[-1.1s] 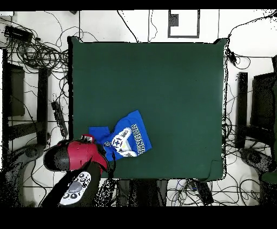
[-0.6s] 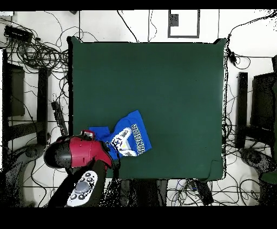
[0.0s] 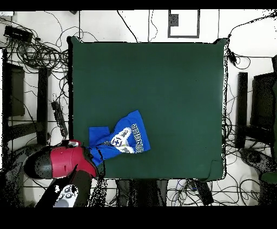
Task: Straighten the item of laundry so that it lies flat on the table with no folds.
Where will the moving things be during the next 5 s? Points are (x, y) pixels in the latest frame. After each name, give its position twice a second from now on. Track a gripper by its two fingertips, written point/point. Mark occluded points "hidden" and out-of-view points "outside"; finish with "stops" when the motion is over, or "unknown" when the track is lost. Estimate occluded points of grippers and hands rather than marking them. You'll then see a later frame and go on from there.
blue printed T-shirt: (118, 139) (117, 140) (116, 143) (106, 164) (107, 168) (111, 165) stops
gripper: (84, 148)/(84, 148) (84, 161)/(84, 161) (87, 177)/(87, 177) (86, 202)/(86, 202) (90, 205)/(90, 205) (93, 198)/(94, 208) (95, 197)/(96, 209) (115, 178)/(115, 189) (118, 155)/(119, 165) (118, 145)/(119, 154) (119, 142)/(121, 151)

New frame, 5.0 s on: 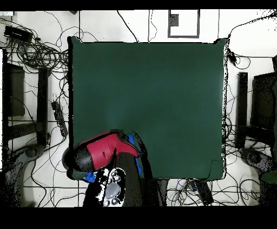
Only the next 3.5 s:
blue printed T-shirt: (111, 164) (111, 164) (111, 164) (111, 164) (112, 164) (118, 158) (132, 143) (146, 127)
gripper: (119, 142)/(121, 151) (118, 137)/(120, 145) (121, 138)/(123, 145) (125, 138)/(127, 145) (128, 139)/(128, 139) (135, 135)/(135, 135) (152, 118)/(152, 118) (171, 99)/(171, 99)

